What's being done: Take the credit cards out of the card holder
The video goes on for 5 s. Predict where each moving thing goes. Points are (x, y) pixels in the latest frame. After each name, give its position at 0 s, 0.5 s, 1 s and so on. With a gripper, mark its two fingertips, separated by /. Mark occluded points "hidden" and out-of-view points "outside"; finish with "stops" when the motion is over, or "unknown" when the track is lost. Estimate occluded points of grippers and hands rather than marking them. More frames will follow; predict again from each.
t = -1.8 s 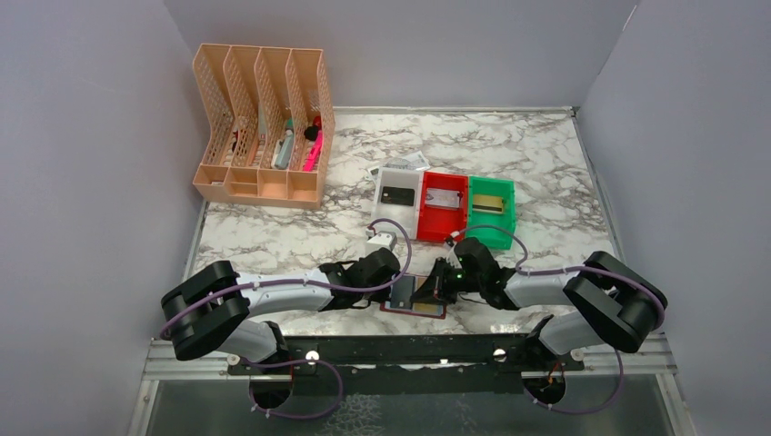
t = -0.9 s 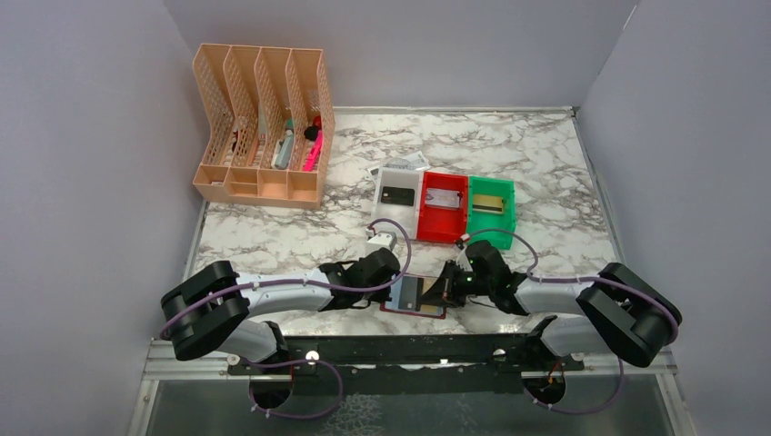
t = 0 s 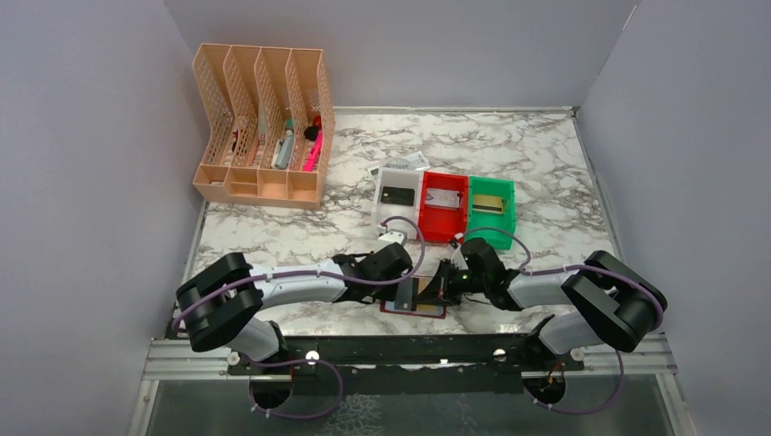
black credit card: (407, 293) (407, 293) (406, 293) (410, 293) (417, 294) (417, 294) (417, 294) (417, 294) (417, 294) (426, 283) (425, 258)
robot's left gripper: (385, 288)/(394, 291) (387, 288)/(389, 289) (387, 288)/(389, 289) (387, 288)/(388, 289) (380, 285)/(394, 289) (402, 286)/(412, 289) (404, 297)/(406, 298) (404, 297)/(405, 298) (404, 297)/(406, 298) (394, 291)/(400, 292) (364, 267)/(391, 271)
robot's right gripper: (416, 300)/(416, 300) (415, 299)/(416, 300) (411, 297)/(412, 298) (418, 296)/(418, 296) (423, 299)/(423, 299) (423, 300)/(423, 300) (422, 299)/(423, 300) (417, 294)/(419, 296) (420, 295)/(420, 295) (429, 286)/(429, 286) (430, 262)/(430, 262)

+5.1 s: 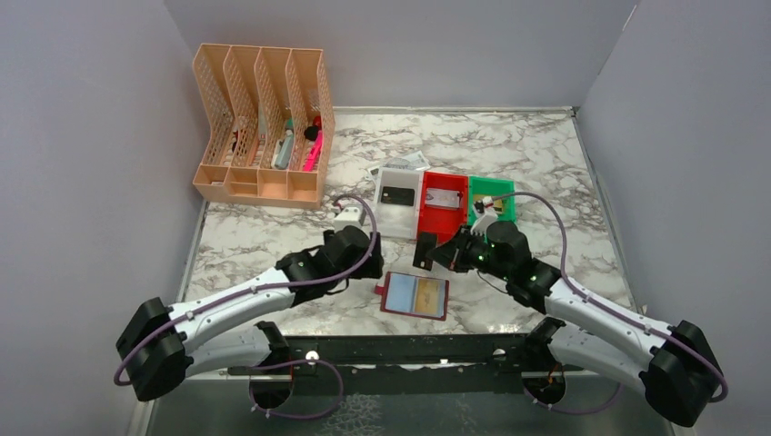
robot's left gripper: (353, 258)/(381, 260) (314, 240)/(349, 239) (303, 237)/(340, 239) (296, 233)/(333, 233) stops
robot's right gripper: (429, 252)/(429, 252) (415, 204)/(415, 204) (406, 189)/(406, 189) (406, 189)/(406, 189) (406, 190)/(407, 189) (406, 196)/(407, 193) (401, 201)/(403, 197) (396, 199)/(398, 197) (391, 220)/(393, 219) (386, 227)/(388, 226) (377, 236)/(379, 235)

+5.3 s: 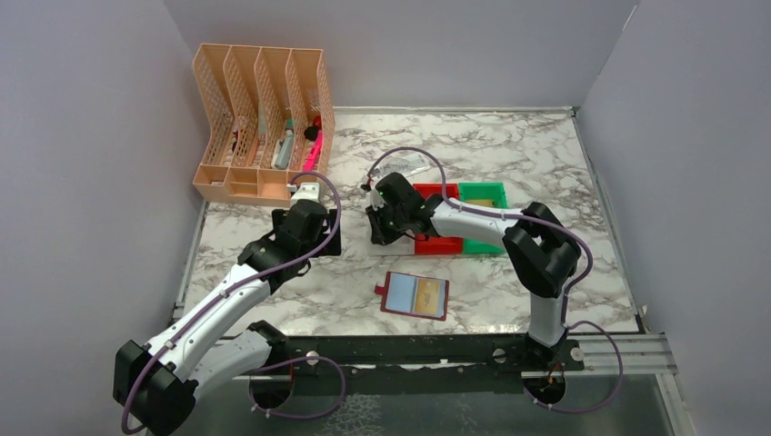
gold credit card: (426, 296) (426, 296) (426, 296) (426, 296) (422, 295) (417, 294) (416, 293) (416, 293) (414, 293) stops
robot's left gripper: (296, 237)/(333, 237) (308, 237)/(343, 239) (369, 251)/(392, 256) (395, 276)/(412, 281) (401, 282)/(413, 286) (402, 289)/(409, 291) (404, 290)/(406, 291) (404, 290)/(404, 290) (401, 288)/(407, 290) (401, 289)/(406, 290) (396, 285)/(403, 287)
robot's right gripper: (372, 242)/(375, 240) (409, 252)/(417, 250) (433, 281)/(440, 281) (433, 292)/(438, 293) (431, 291)/(433, 291) (429, 291)/(431, 291) (427, 289)/(428, 290) (427, 289)/(427, 289) (425, 286)/(430, 287) (418, 293)/(421, 293) (415, 292)/(420, 293)

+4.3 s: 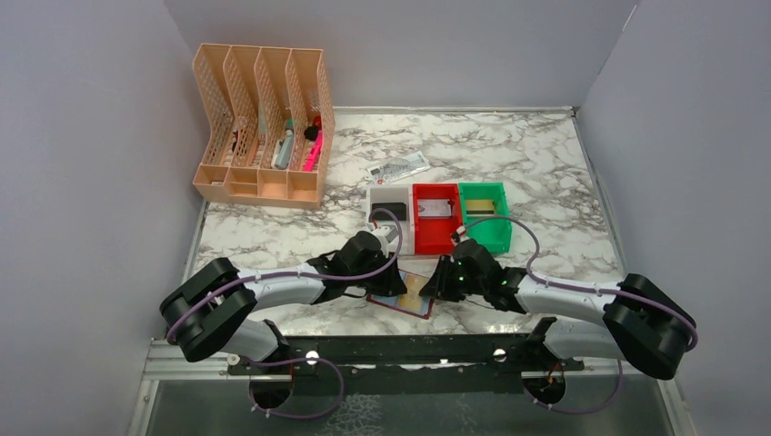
gold credit card: (412, 293) (410, 292) (408, 292) (406, 291) (404, 292) (401, 292) stops
robot's left gripper: (401, 288)/(407, 290) (400, 289)/(406, 290) (394, 286)/(401, 288) (397, 289)/(400, 289) (397, 289)/(397, 289) (392, 291)/(392, 291) (387, 290)/(388, 290) (385, 289)/(394, 290) (387, 289)/(397, 291) (393, 289)/(400, 289) (391, 290)/(393, 290)
robot's right gripper: (421, 292)/(425, 293) (418, 292)/(422, 293) (412, 295)/(416, 296) (411, 295)/(415, 296) (411, 295)/(414, 296) (413, 293)/(415, 293) (413, 291)/(415, 291) (404, 283)/(408, 283) (407, 293)/(411, 294) stops

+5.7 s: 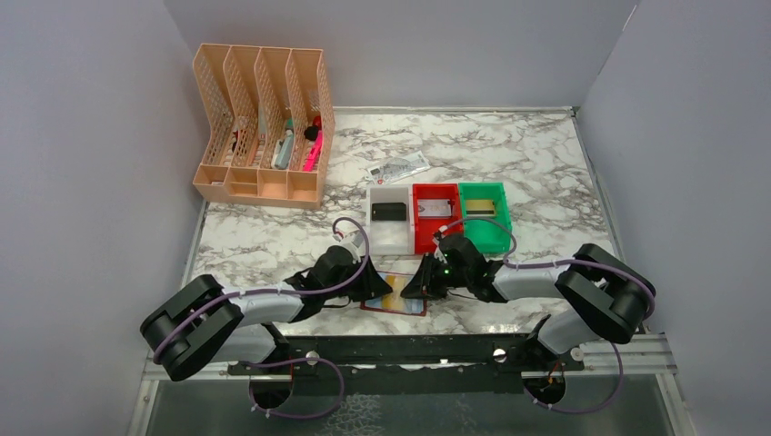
gold credit card: (393, 291) (392, 291) (391, 291) (390, 291) (379, 280) (375, 276) (375, 276) (379, 275) (393, 265) (403, 263) (409, 265)
robot's left gripper: (386, 290)/(392, 289) (390, 294)/(393, 293) (388, 296)/(390, 296) (387, 295)/(387, 295) (380, 284)/(380, 284) (371, 279)/(371, 279) (371, 280)/(371, 280) (374, 278)/(374, 278) (389, 269)/(389, 269) (399, 267)/(399, 267) (404, 268)/(404, 268)
robot's right gripper: (403, 294)/(405, 295) (402, 293)/(404, 295) (401, 294)/(404, 295) (401, 294)/(404, 295) (405, 292)/(408, 293) (405, 290)/(409, 291) (411, 285)/(415, 285) (422, 271)/(434, 272) (421, 265)/(438, 269) (424, 265)/(430, 268) (420, 264)/(421, 265)

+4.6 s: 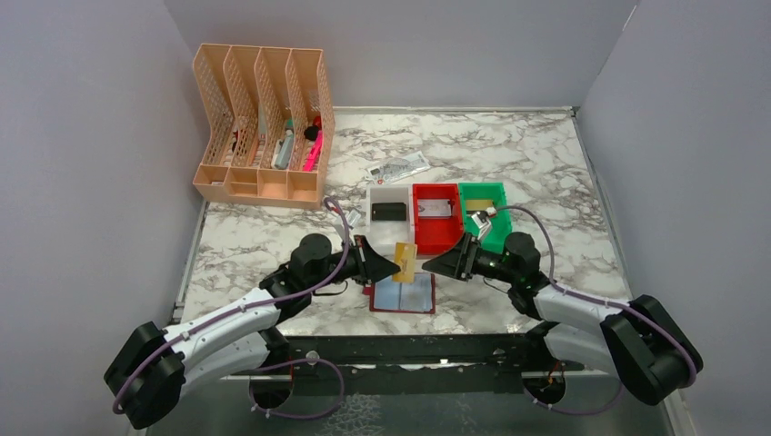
gold credit card: (405, 263) (410, 265) (410, 266) (411, 267) (417, 257) (435, 234) (460, 216) (475, 202) (464, 202) (460, 204) (464, 208)
red bin: (437, 219) (437, 219) (437, 219) (437, 219) (437, 219) (437, 219) (437, 219) (437, 219) (430, 219) (422, 218) (422, 218)
green bin: (484, 218) (484, 218) (484, 218) (484, 218) (484, 218) (484, 218) (484, 218) (484, 218) (477, 218) (469, 219) (469, 219)
robot's left gripper: (400, 266)/(400, 266) (404, 269)/(404, 269) (406, 269)/(406, 269) (405, 270)/(405, 270) (399, 270)/(407, 272) (380, 259)/(402, 263) (343, 244)/(375, 250) (329, 240)/(363, 249) stops
robot's right gripper: (424, 265)/(429, 267) (420, 265)/(421, 265) (417, 262)/(417, 262) (414, 268)/(414, 268) (415, 267)/(415, 267) (444, 225)/(444, 225) (486, 206)/(486, 206) (477, 210)/(477, 210) (459, 209)/(459, 209) (466, 200)/(466, 200) (475, 194)/(475, 194)

